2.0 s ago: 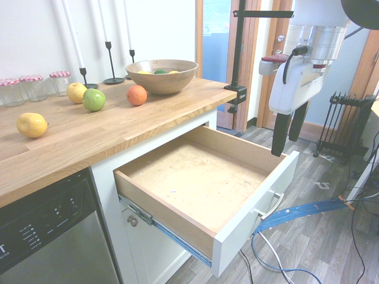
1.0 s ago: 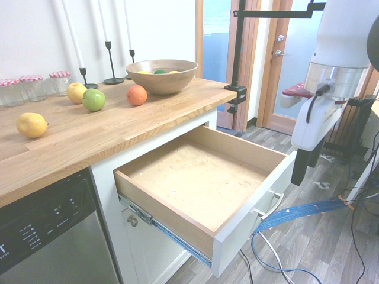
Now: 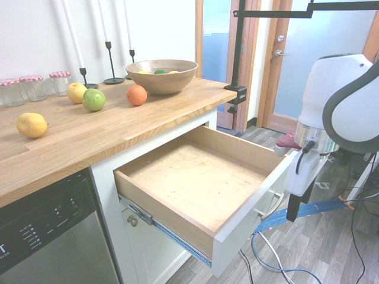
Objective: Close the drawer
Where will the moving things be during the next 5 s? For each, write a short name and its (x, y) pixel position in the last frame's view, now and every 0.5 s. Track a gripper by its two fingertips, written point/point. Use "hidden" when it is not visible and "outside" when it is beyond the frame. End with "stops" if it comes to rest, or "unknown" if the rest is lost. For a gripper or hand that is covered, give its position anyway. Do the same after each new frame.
white wooden drawer: (203, 188) (203, 188) (203, 188) (203, 188) (203, 188) (203, 188) (203, 188) (203, 188) (201, 187) (196, 185) (189, 180)
robot gripper: (290, 220)/(304, 202) (297, 233)/(310, 215) (301, 241)/(313, 223) (293, 237)/(306, 219) (286, 233)/(297, 216) (287, 229)/(293, 220) (286, 227)/(290, 220) (285, 225)/(288, 221) (279, 220)/(282, 217) (269, 211)/(271, 209) (257, 203)/(259, 201)

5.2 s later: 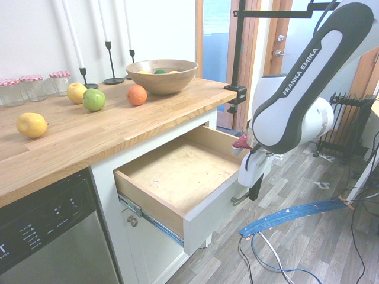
white wooden drawer: (186, 179) (176, 173) (168, 169) (160, 165) (152, 160) (147, 157) stops
robot gripper: (252, 199)/(255, 198) (238, 191)/(241, 189) (225, 184)/(228, 183) (211, 178)/(214, 177) (197, 172)/(200, 171) (188, 171)/(191, 170) (189, 171)/(192, 170) (189, 172)/(194, 170) (189, 175)/(200, 169) (207, 179)/(221, 169) (242, 182)/(256, 167)

